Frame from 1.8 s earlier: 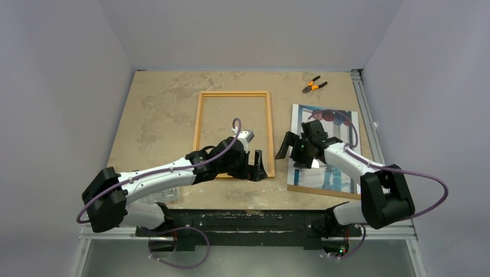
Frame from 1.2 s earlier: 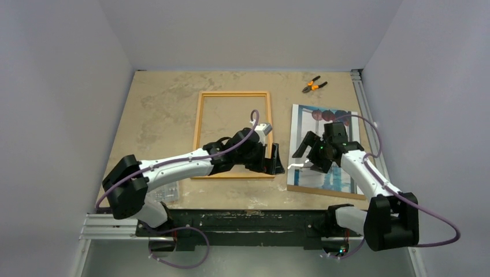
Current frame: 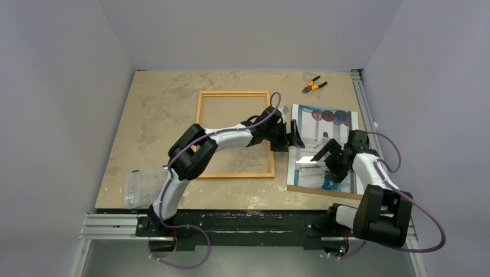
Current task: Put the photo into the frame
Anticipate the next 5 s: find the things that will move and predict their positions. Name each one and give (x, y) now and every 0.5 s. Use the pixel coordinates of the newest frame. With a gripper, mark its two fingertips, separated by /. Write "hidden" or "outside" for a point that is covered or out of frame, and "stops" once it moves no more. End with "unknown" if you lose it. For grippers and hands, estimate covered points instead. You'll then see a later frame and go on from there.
robot's right gripper: (312, 160)/(324, 175) (311, 160)/(323, 175) (310, 159)/(322, 174) (310, 159)/(322, 174) (310, 159)/(321, 174) (313, 159)/(326, 173) (333, 141)/(348, 157) (348, 154)/(361, 172) (352, 156)/(364, 174) stops

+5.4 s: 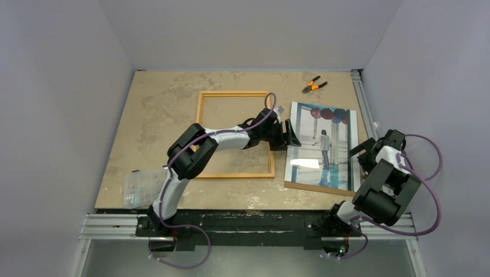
photo on backing board: (323, 148) (320, 144) (317, 142) stops
clear plastic sheet: (323, 147) (320, 144) (317, 142) (315, 142) (314, 141) (313, 140) (303, 142) (288, 144) (280, 144) stops
robot's left gripper: (289, 148)/(300, 144) (288, 141)/(299, 139) (283, 144)/(295, 141) (280, 147)/(295, 146) (280, 145)/(294, 145) (283, 134)/(296, 133) (268, 141)/(283, 140) (240, 151)/(259, 150) (237, 150)/(252, 145) (252, 146)/(260, 142) (256, 143)/(256, 143)
robot's right gripper: (349, 157)/(361, 174) (346, 154)/(357, 171) (341, 152)/(352, 168) (337, 152)/(351, 167) (336, 148)/(349, 163) (332, 147)/(344, 161) (314, 150)/(327, 162) (306, 155)/(320, 166) stops

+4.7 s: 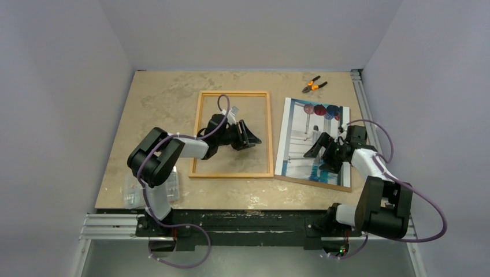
clear plastic sheet: (279, 143) (276, 143) (265, 142) (259, 151) (254, 153) (251, 152) (249, 152) (246, 153) (244, 154) (245, 148) (261, 133)
robot's left gripper: (255, 144)/(260, 141) (252, 142)/(252, 142) (235, 139)/(235, 139) (203, 161)/(221, 159) (197, 168)/(217, 166) (201, 174)/(219, 170) (204, 172)/(221, 168) (206, 171)/(222, 167) (206, 172)/(223, 169) (204, 169)/(220, 166) (206, 166)/(223, 163)
robot's right gripper: (305, 155)/(318, 166) (305, 153)/(318, 164) (303, 146)/(317, 155) (284, 150)/(297, 156) (281, 153)/(294, 160) (277, 150)/(286, 155) (274, 149)/(278, 151) (271, 153)/(272, 154) (267, 156)/(267, 156) (271, 145)/(271, 145) (289, 124)/(289, 124)

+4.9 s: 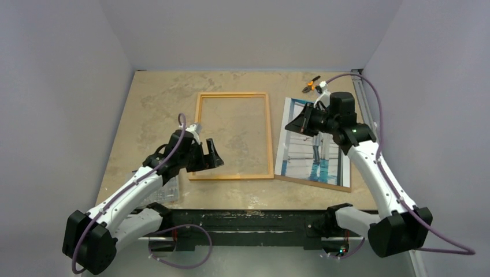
wooden picture frame: (233, 135) (233, 135) (233, 135) (235, 136) (246, 137) (251, 140) (255, 142) stops
photo on backing board: (315, 142) (315, 142) (315, 142) (316, 142) (321, 143) (326, 143) (331, 142) stops
clear plastic sheet: (256, 135) (291, 121) (307, 117) (312, 116) (312, 116) (312, 116) (309, 116) (302, 119) (292, 123) (287, 125) (286, 125)
robot's left gripper: (206, 165)/(222, 162) (227, 160)/(243, 158) (258, 156)/(273, 156) (272, 155)/(279, 155) (281, 162)/(285, 162) (287, 164)/(291, 163) (283, 164)/(298, 161) (248, 140)/(262, 136) (207, 155)/(224, 153) (208, 172)/(217, 171) (215, 173)/(217, 173)
robot's right gripper: (286, 126)/(286, 126) (315, 115)/(315, 115) (332, 112)/(332, 112) (337, 110)/(337, 110) (338, 111)/(338, 111) (337, 112)/(337, 112) (334, 113)/(334, 113) (328, 116)/(328, 116) (319, 120)/(319, 120) (317, 121)/(317, 121) (316, 121)/(316, 121)

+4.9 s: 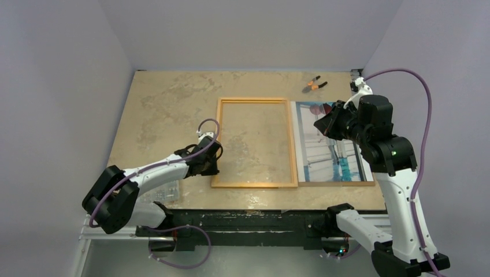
wooden picture frame: (254, 142) (256, 145) (255, 151) stops
clear plastic sheet: (286, 125) (286, 125) (283, 125) (281, 125) (279, 126) (274, 128) (267, 131) (261, 137) (259, 142) (258, 145) (258, 146)
robot's left gripper: (214, 172)/(216, 172) (218, 177)/(220, 177) (214, 182)/(216, 182) (216, 183)/(218, 183) (213, 184)/(227, 185) (211, 184)/(231, 185) (210, 172)/(228, 170) (206, 169)/(219, 165) (210, 173)/(216, 171) (215, 171)/(217, 170) (216, 170)/(217, 170)
robot's right gripper: (316, 121)/(316, 121) (315, 121)/(315, 121) (313, 121)/(313, 121) (312, 120)/(312, 120) (311, 120)/(311, 120) (307, 121)/(307, 121) (299, 121)/(299, 121) (292, 122)/(292, 122) (293, 125)/(293, 125) (291, 127)/(291, 127) (289, 126)/(289, 126)

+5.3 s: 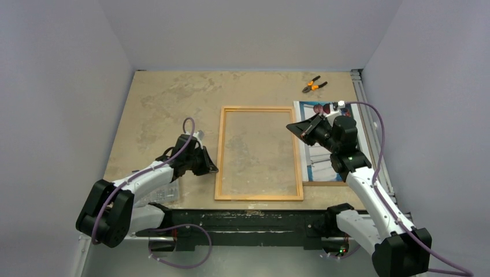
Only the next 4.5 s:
robot's right gripper: (288, 125)/(288, 125) (281, 125)/(281, 125) (279, 125)/(279, 125) (277, 125)/(277, 125) (277, 124)/(277, 124) (276, 121)/(276, 121) (276, 122)/(276, 122) (275, 122)/(275, 122) (274, 125)/(274, 125) (274, 126)/(274, 126)

